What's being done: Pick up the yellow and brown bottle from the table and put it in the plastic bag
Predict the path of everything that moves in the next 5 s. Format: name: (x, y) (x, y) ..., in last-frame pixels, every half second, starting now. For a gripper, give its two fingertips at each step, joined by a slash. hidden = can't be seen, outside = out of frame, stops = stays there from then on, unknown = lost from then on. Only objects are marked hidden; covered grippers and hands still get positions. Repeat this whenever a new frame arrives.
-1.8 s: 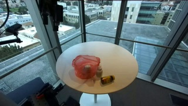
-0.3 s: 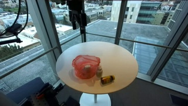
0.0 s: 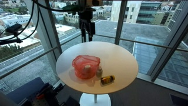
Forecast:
yellow and brown bottle: (108, 79) (108, 79) (108, 79) (108, 79) (108, 79) (108, 79) (108, 79) (108, 79) (108, 79) (109, 76) (112, 72)
gripper: (90, 41)/(83, 37) (99, 47)/(92, 42) (100, 47)/(93, 42) (109, 53)/(103, 47) (115, 64)/(109, 57) (116, 75)/(112, 66) (116, 81)/(111, 73) (114, 84)/(110, 75) (111, 83)/(107, 76) (110, 83)/(108, 78) (114, 75)/(111, 71)

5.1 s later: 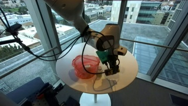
yellow and brown bottle: (112, 72) (109, 58) (100, 50) (91, 53) (87, 56) (86, 59) (86, 59) (84, 60) (85, 64) (86, 66) (87, 67)
gripper: (114, 74)/(111, 69) (112, 59)/(109, 56) (102, 51)/(100, 48) (93, 55)/(90, 52) (88, 60)/(86, 56) (87, 61)/(85, 58) (88, 62)/(86, 58) (86, 62)/(84, 58) (87, 66)/(85, 62) (87, 69)/(86, 65) (88, 70)/(85, 63)

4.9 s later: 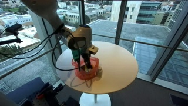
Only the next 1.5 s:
gripper: (88, 70)/(85, 63) (89, 68)/(86, 61) (88, 63)/(85, 57) (88, 60)/(83, 54)

